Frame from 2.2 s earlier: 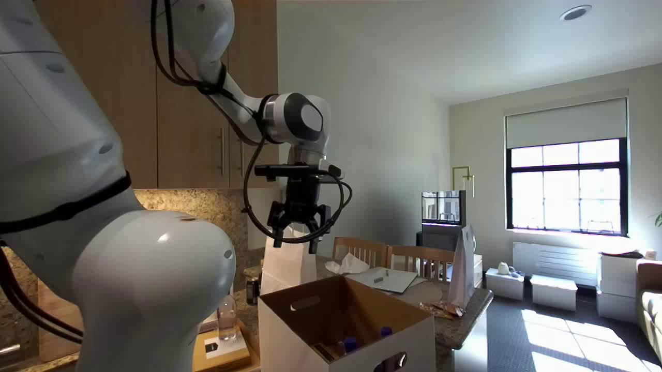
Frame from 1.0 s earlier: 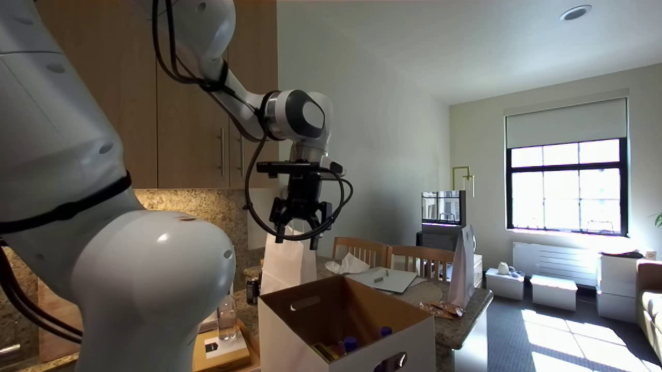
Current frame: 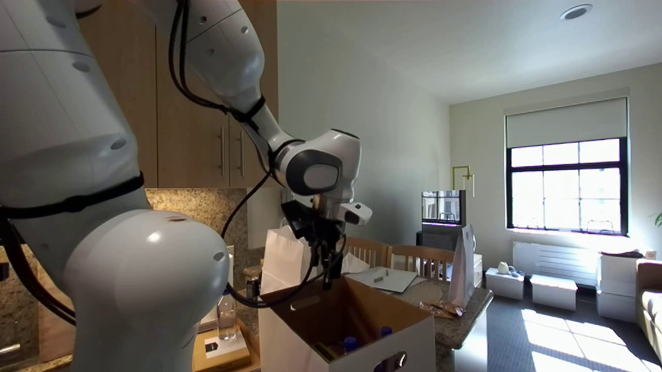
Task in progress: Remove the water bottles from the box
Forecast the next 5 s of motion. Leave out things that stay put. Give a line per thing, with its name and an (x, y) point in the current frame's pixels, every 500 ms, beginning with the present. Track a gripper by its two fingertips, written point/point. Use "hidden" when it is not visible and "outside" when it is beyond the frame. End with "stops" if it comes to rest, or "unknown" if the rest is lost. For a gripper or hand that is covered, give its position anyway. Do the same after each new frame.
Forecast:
gripper: (325, 289)/(313, 268) (352, 308)/(344, 287) (332, 312)/(326, 294) (321, 314)/(314, 300) (329, 329)/(324, 315) (343, 346)/(339, 330) (349, 345)/(344, 329) (353, 345)/(348, 330) (353, 353)/(347, 337) (353, 357)/(349, 348) (353, 352)/(351, 345)

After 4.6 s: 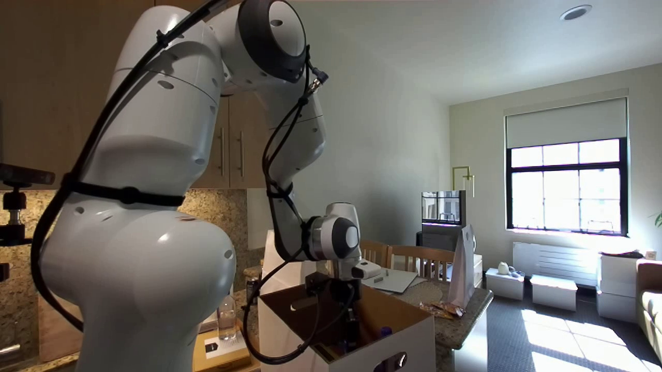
clear water bottle with blue cap: (350, 370) (349, 361) (340, 305) (330, 249) (295, 240) (255, 253) (240, 259) (238, 259) hidden (226, 305) (222, 316)
gripper: (352, 357)/(350, 350) (352, 346)/(350, 340) (331, 300)/(328, 295) (330, 222)/(326, 221) (296, 214)/(291, 213) (256, 228)/(250, 228) (238, 236)/(231, 235) (239, 235)/(233, 234) (229, 255)/(222, 254) (233, 283)/(226, 282) (230, 293)/(225, 291)

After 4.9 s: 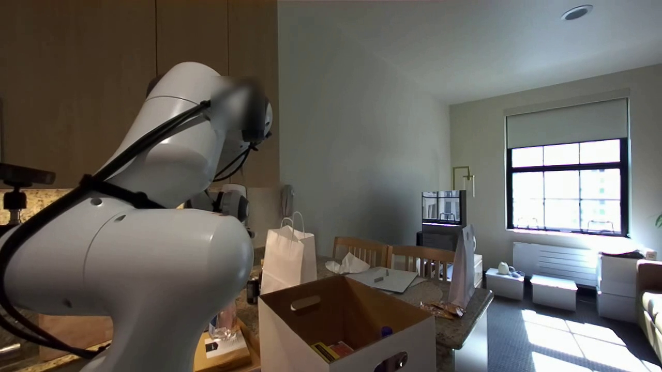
clear water bottle with blue cap: (221, 315) (224, 320) (227, 324) stops
gripper: (229, 292)/(223, 290) (235, 300)/(231, 297) (235, 306)/(231, 303) (237, 305)/(230, 299) (233, 286)/(224, 279) (258, 258)/(249, 254) (297, 251)/(293, 242) (312, 246)/(308, 236) (374, 247)/(363, 242) (355, 260)/(338, 256) (361, 260)/(344, 256)

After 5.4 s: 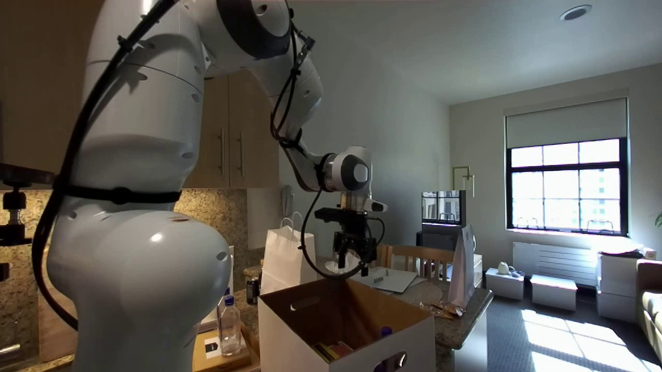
gripper: (363, 276)/(343, 269) (388, 291)/(365, 286) (390, 293)/(369, 288) (394, 305)/(376, 297) (395, 322)/(383, 309) (393, 323)/(381, 310) (393, 323)/(380, 309) (386, 317)/(372, 303) (381, 326)/(365, 312) (383, 334)/(366, 322) (405, 345)/(387, 335)

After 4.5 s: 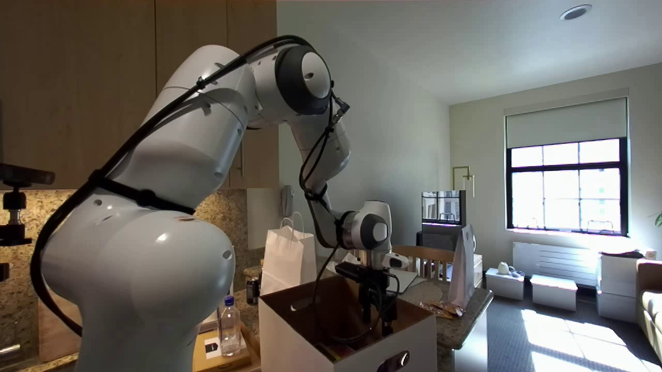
water bottle with blue cap and blue label: (387, 363) (388, 362) (389, 362) (388, 343) (386, 321) (383, 278) (360, 235) (333, 215) (313, 216) (285, 225) (241, 239)
gripper: (385, 335)/(367, 323) (405, 345)/(387, 335) (399, 340)/(391, 335) (398, 339)/(391, 335) (395, 310)/(388, 306) (389, 254)/(382, 252) (369, 202)/(362, 202) (330, 191)/(322, 192) (324, 192)/(316, 192) (290, 200)/(281, 201) (244, 214)/(234, 215)

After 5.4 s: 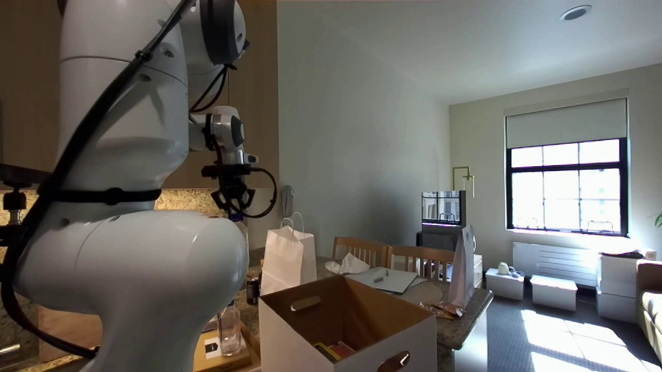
water bottle with blue cap and blue label: (237, 244) hidden hidden (205, 302) (206, 305) (207, 310) (211, 313) stops
gripper: (242, 220)/(232, 221) (233, 224)/(223, 225) (212, 242)/(202, 244) (199, 262)/(189, 264) (205, 267)/(196, 268) (202, 281)/(192, 281) (205, 295)/(195, 296) (212, 301)/(198, 303) (221, 294)/(195, 298) (227, 279)/(201, 283) (238, 252)/(210, 254)

